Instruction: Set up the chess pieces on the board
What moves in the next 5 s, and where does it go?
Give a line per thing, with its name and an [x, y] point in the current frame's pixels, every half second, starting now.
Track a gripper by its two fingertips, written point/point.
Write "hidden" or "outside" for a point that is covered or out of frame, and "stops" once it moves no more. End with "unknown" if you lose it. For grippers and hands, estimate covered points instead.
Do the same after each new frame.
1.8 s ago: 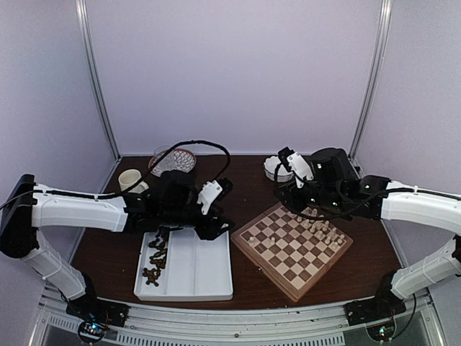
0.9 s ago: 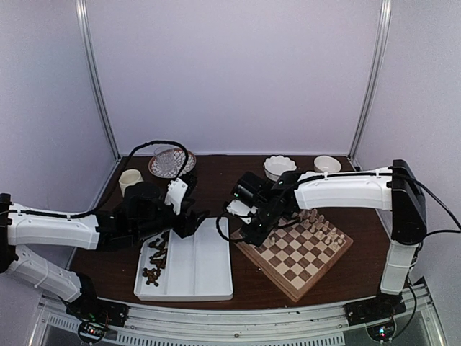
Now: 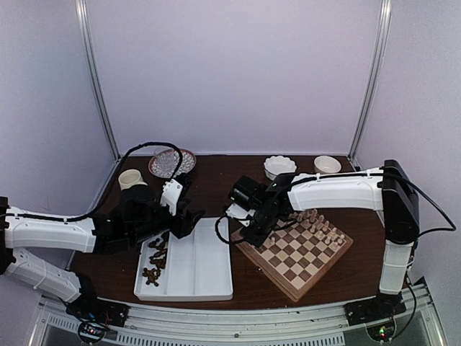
robot's left gripper: [190, 201]/[204, 211] [190, 200]/[204, 210] [189, 200]/[203, 210] [192, 204]/[205, 214] [195, 208]/[208, 219] stops
robot's right gripper: [249, 242]/[253, 237] [250, 242]/[253, 239] [256, 223]/[258, 220] [278, 197]/[281, 195] [288, 200]/[290, 198] [291, 199]/[293, 198] [291, 200]/[294, 199] [289, 201]/[295, 197] [291, 199]/[296, 197] [290, 200]/[297, 196] [280, 193]/[289, 187]

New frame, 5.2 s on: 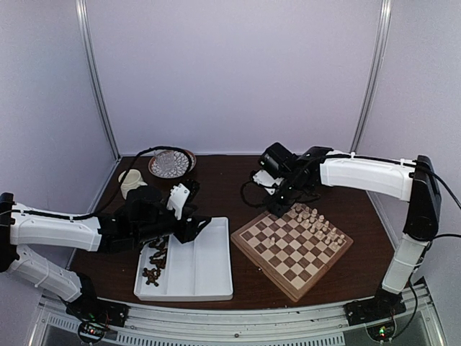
robot's right gripper: [271, 211]/[278, 204] [269, 239]/[275, 231] [270, 242]/[275, 235] [271, 243]/[275, 238] [272, 238]/[273, 236] [280, 207]/[282, 205] [284, 205]/[286, 204] stops

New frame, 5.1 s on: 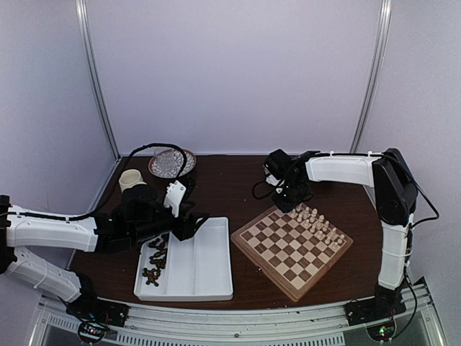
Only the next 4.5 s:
robot's left gripper: [195, 204]/[208, 215] [195, 204]/[208, 215] [195, 204]/[208, 215] [193, 202]/[208, 214] [185, 196]/[209, 214] [138, 184]/[165, 192] [120, 187]/[146, 192] [113, 187]/[139, 195] [111, 200]/[134, 205] [112, 197]/[135, 201]
robot's right gripper: [286, 208]/[289, 205] [284, 208]/[290, 204] [282, 205]/[292, 198] [306, 176]/[334, 168] [318, 168]/[348, 164] [358, 169]/[384, 176] [354, 182]/[377, 185] [344, 188]/[367, 190] stops

